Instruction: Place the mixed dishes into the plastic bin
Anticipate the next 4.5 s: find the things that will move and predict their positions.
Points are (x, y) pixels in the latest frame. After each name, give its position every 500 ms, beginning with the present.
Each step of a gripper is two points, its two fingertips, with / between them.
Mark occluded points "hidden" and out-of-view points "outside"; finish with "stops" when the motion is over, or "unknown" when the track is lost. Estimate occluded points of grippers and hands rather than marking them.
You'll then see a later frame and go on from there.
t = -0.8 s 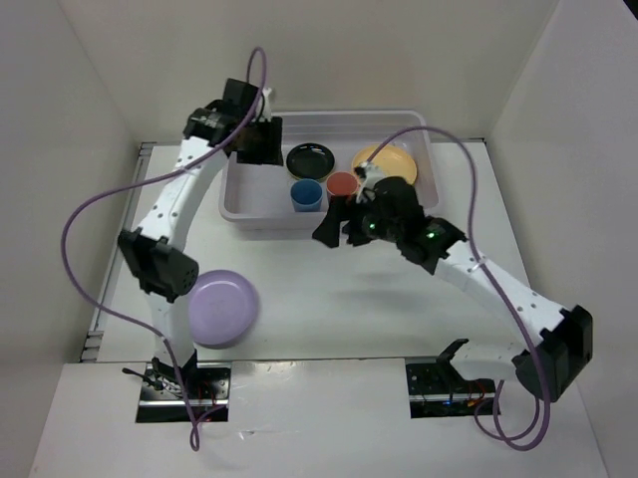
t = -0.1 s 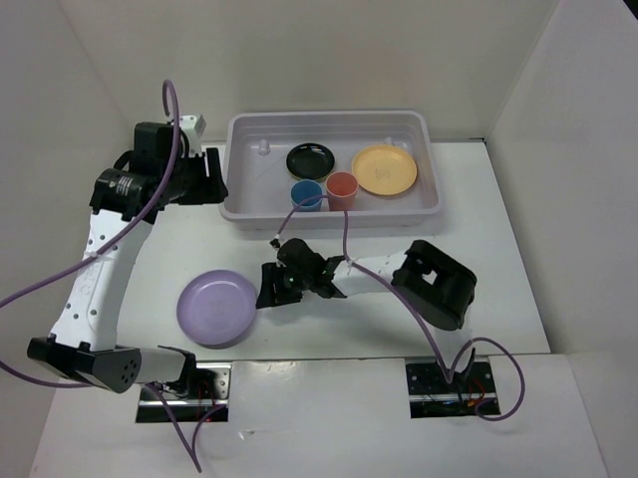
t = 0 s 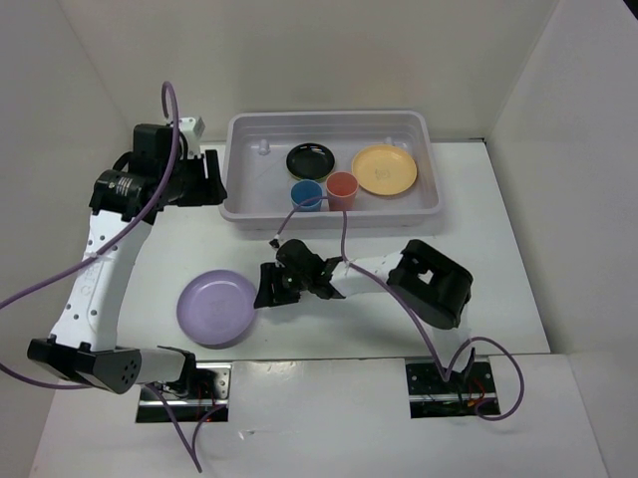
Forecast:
purple plate: (216, 307) (213, 309) (224, 313) (285, 232) (346, 148) (371, 136) (379, 151) (383, 160) (384, 165) (384, 167)
robot's left gripper: (200, 194)/(225, 194) (198, 195)/(224, 195) (198, 195)/(224, 195) (187, 173)/(214, 172) (182, 164)/(209, 164) (185, 169)/(212, 170) (188, 172)/(215, 173) (191, 172)/(218, 172) (195, 172)/(221, 172) (198, 176)/(224, 177)
robot's right gripper: (255, 305)/(269, 303) (247, 303)/(251, 303) (260, 300)/(260, 300) (312, 227)/(312, 227) (392, 158)/(392, 158) (403, 162)/(403, 162) (406, 161)/(406, 161) (411, 172)/(413, 173) (402, 155)/(419, 166) (402, 125)/(430, 141)

